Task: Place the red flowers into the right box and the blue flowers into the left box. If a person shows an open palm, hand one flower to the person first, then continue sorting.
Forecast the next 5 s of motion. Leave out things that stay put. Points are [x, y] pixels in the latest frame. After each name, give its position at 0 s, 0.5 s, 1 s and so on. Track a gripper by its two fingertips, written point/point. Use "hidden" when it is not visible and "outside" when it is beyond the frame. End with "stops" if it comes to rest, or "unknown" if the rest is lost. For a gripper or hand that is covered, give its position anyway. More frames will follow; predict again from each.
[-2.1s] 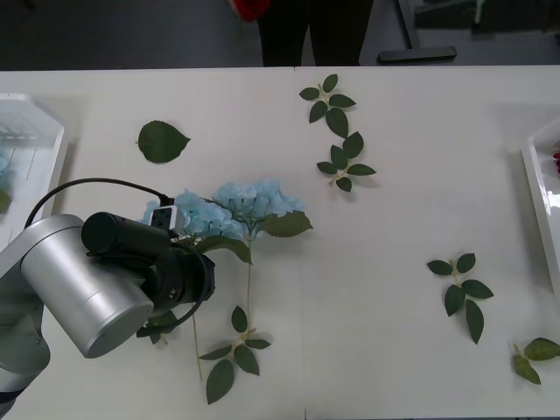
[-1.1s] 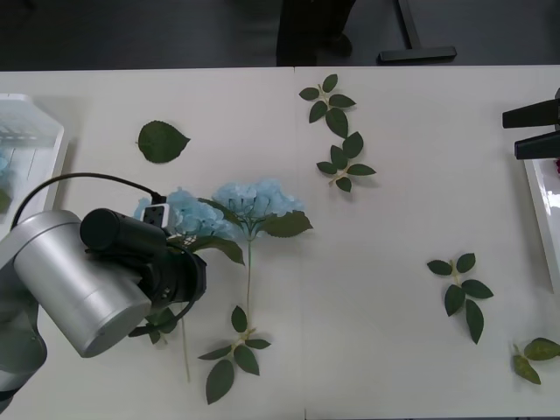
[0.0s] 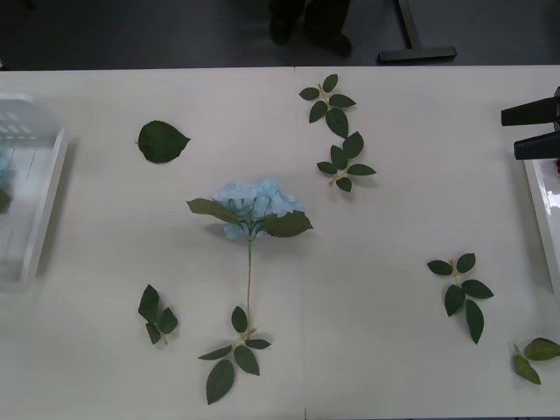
blue hydrangea flower: [252, 226] [252, 226] [252, 226] [252, 226] [252, 226] [252, 226] [249, 223] [235, 211] [221, 199] [150, 166] [64, 131]
green five-leaf sprig: [233, 356] [233, 356] [233, 356] [233, 356] [233, 356] [233, 356] [232, 355] [226, 351] [220, 346] [216, 341] [216, 341]
left gripper: outside outside outside [54, 193]/[87, 203] [153, 230]/[185, 238] [234, 259]/[266, 266] [240, 258]/[270, 263] [225, 246]/[245, 250] [209, 234]/[220, 236] [138, 203]/[145, 205] [49, 169]/[55, 171]

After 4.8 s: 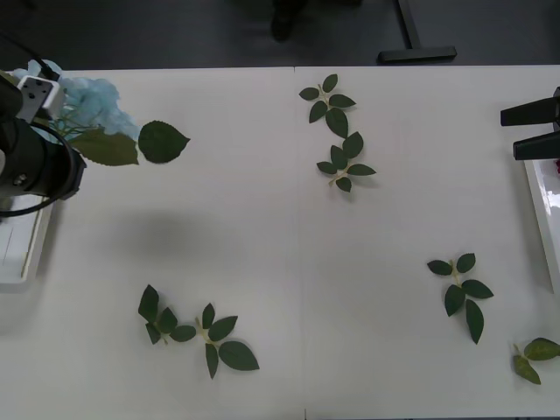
blue hydrangea flower: [64, 131] hidden hidden [7, 152] [14, 153] [19, 153] stops
left gripper: [49, 169]/[55, 171] outside outside outside outside outside [26, 192]/[62, 204] [95, 217]/[130, 234] [198, 234]/[233, 249] [186, 220]/[216, 263] [201, 223]/[219, 273]

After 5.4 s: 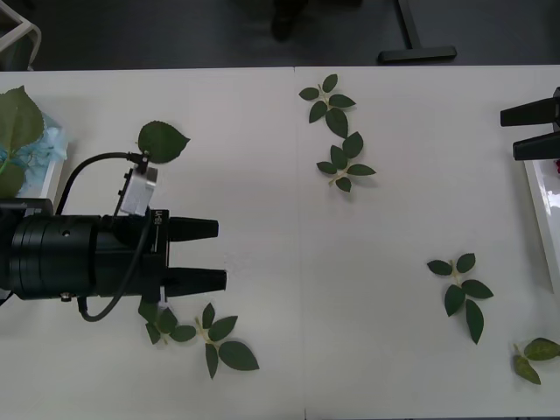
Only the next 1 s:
left gripper: [218, 228]/[226, 280] [214, 220]/[217, 266] [211, 211]/[209, 252]

